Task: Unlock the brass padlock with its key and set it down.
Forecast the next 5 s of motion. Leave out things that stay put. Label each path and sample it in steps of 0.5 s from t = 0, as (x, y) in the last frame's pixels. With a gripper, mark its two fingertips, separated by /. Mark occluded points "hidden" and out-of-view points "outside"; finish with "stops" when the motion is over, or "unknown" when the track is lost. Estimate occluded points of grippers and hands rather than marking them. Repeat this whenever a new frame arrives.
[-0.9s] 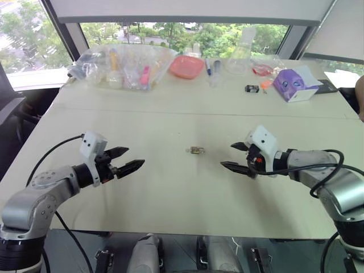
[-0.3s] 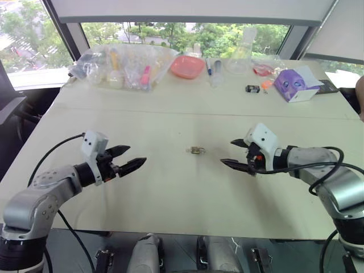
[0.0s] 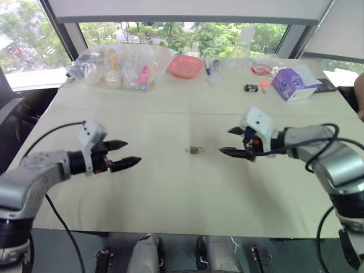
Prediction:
brass padlock: (197, 150) (197, 150) (197, 150) (193, 137) (188, 125) (184, 114) (185, 117) (185, 117) (182, 118) (181, 115) (180, 114)
small silver key: (189, 150) (189, 150) (189, 150) (184, 137) (179, 124) (175, 113) (176, 116) (175, 117) (172, 118) (172, 114) (171, 113)
left gripper: (128, 143)/(142, 158) (134, 139)/(144, 158) (134, 142)/(146, 159) (147, 132)/(157, 145) (160, 122)/(168, 130) (171, 114)/(177, 118) (176, 115)/(178, 117) (176, 115)/(177, 117) (166, 115)/(169, 121) (172, 109)/(179, 117) (176, 110)/(180, 115)
right gripper: (227, 131)/(218, 150) (194, 138)/(191, 155) (195, 139)/(192, 158) (189, 129)/(187, 143) (184, 118)/(182, 128) (179, 109)/(179, 116) (180, 111)/(179, 118) (180, 112)/(179, 119) (177, 113)/(176, 120) (177, 109)/(177, 118) (177, 109)/(178, 118)

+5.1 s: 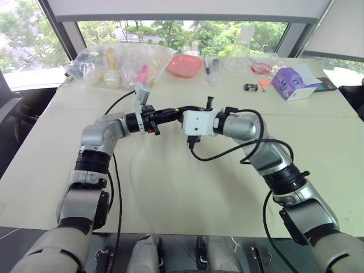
brass padlock: (180, 114) (177, 110) (179, 107) (179, 110) (180, 112) (181, 112) (180, 114) (183, 118) (187, 119) (194, 121) (213, 153)
small silver key: (171, 113) (167, 110) (168, 107) (169, 110) (170, 111) (170, 111) (169, 112) (173, 115) (177, 114) (184, 117) (205, 149)
left gripper: (176, 110)/(180, 115) (174, 107)/(177, 111) (175, 104)/(179, 107) (176, 106)/(180, 111) (176, 108)/(181, 112) (177, 107)/(182, 112) (176, 109)/(180, 114) (180, 111)/(185, 118) (183, 111)/(188, 116) (192, 114)/(195, 117) (214, 147)/(216, 148)
right gripper: (177, 109)/(178, 118) (195, 91)/(179, 118) (204, 82)/(184, 104) (200, 87)/(181, 108) (200, 89)/(182, 109) (201, 88)/(183, 109) (200, 96)/(183, 114) (201, 102)/(185, 116) (207, 106)/(193, 121) (232, 117)/(217, 138) (232, 140)/(218, 161)

